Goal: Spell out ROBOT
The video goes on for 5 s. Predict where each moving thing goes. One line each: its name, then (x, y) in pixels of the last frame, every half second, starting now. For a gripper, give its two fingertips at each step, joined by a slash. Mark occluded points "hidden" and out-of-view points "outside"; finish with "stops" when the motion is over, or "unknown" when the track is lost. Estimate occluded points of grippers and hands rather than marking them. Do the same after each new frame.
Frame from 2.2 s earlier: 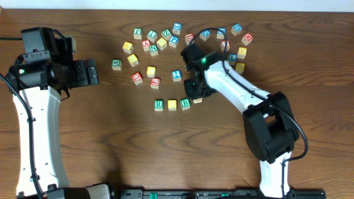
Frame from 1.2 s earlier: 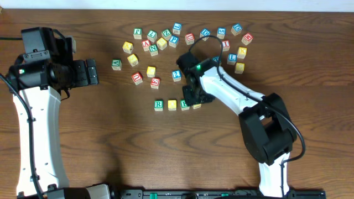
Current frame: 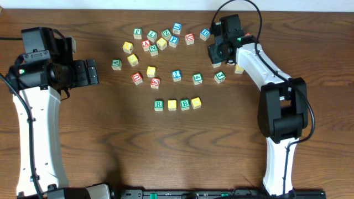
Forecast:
blue T block: (216, 61) hidden hidden hidden (209, 102) (209, 103) (209, 103) (209, 103) hidden hidden (207, 99)
robot's right gripper: (210, 53)/(221, 50) (214, 59)/(218, 58) (220, 58)/(225, 57) (209, 89)/(214, 88) (205, 98)/(210, 98) (203, 99)/(211, 98) (207, 97)/(215, 97) (220, 106)/(221, 106) (215, 108)/(215, 108) (210, 106)/(210, 106) (219, 95)/(220, 95)

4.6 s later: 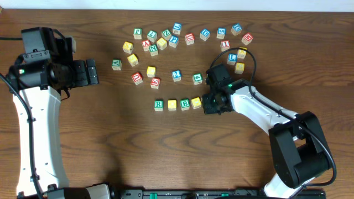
yellow O block: (172, 105) (172, 105) (172, 105) (172, 105) (172, 105) (167, 106) (161, 106) stops
green B block: (185, 104) (185, 104) (185, 104) (185, 104) (181, 105) (175, 106) (170, 106) stops
yellow O block: (196, 103) (196, 103) (196, 103) (194, 103) (190, 104) (184, 106) (178, 107) stops
blue T block: hidden (207, 99) (206, 100) (202, 103) (198, 104) (192, 106) (186, 107) stops
robot's right gripper: (210, 107)/(210, 107) (220, 94)/(221, 94) (215, 95)/(215, 95) (208, 98)/(208, 98) (203, 100)/(204, 100) (197, 102)/(197, 102) (192, 103)/(198, 103) (197, 86)/(214, 84) (207, 65)/(234, 60) (207, 65)/(235, 60) (216, 73)/(245, 67)

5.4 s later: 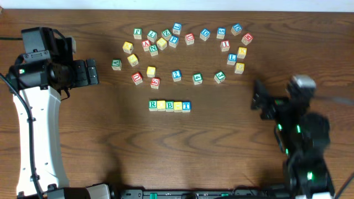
robot's left gripper: (63, 77)/(94, 73) (63, 77)/(94, 73) (63, 77)/(94, 73) (63, 77)/(94, 73) (63, 77)/(94, 73) (63, 77)/(95, 73) (67, 108)/(98, 104) (44, 112)/(81, 105) (43, 112)/(79, 103) (63, 104)/(99, 100) (81, 107)/(115, 107)
robot's right gripper: (259, 81)/(290, 82) (267, 104)/(296, 107) (262, 110)/(288, 113) stops

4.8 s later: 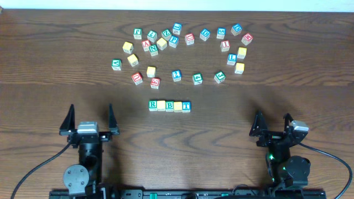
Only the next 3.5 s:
robot's left gripper: (74, 105)/(108, 104) (86, 107)/(118, 109) (91, 112)/(121, 114) stops

